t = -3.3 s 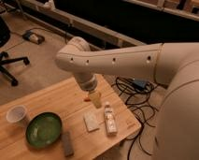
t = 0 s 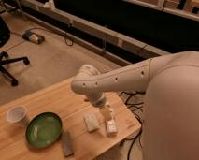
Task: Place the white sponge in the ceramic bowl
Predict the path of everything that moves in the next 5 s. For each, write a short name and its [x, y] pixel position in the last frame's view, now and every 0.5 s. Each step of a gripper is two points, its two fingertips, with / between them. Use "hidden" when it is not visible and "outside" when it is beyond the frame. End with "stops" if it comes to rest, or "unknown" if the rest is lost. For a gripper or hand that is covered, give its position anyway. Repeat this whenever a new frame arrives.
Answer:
robot's right gripper: [109, 120]/[100, 102] [109, 121]/[100, 104] [110, 122]/[101, 106] [108, 122]/[100, 105] [98, 123]/[96, 103] [94, 126]/[95, 108] [91, 126]/[94, 108] [87, 128]/[92, 109] [88, 126]/[92, 111] stops

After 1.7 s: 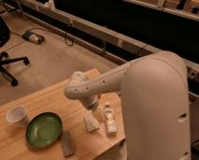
robot's right gripper: [101, 122]/[96, 103] [96, 124]/[96, 105] [93, 126]/[96, 108] [89, 127]/[94, 109] [88, 127]/[93, 107] [89, 127]/[93, 112] [89, 126]/[93, 111] [90, 125]/[94, 111] [89, 127]/[94, 110] [87, 129]/[93, 110] [86, 130]/[92, 114]

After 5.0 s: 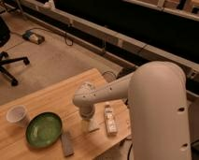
white sponge: [91, 122] [92, 122] [92, 121] [93, 121] [93, 120] [93, 120] [94, 119] [94, 119] [95, 119] stops
robot's right gripper: [86, 130]/[92, 114] [87, 129]/[92, 115] [87, 129]/[92, 115] [88, 128]/[93, 115] [88, 128]/[93, 114] [89, 126]/[94, 113] [90, 125]/[95, 111] [90, 124]/[95, 111] [90, 124]/[95, 110] [91, 122]/[96, 109] [91, 122]/[96, 109]

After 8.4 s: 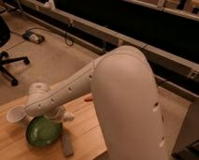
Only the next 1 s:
white sponge: [67, 116] [67, 120] [67, 120]
robot's right gripper: [63, 128]/[65, 110] [63, 129]/[65, 111] [64, 124]/[65, 115]

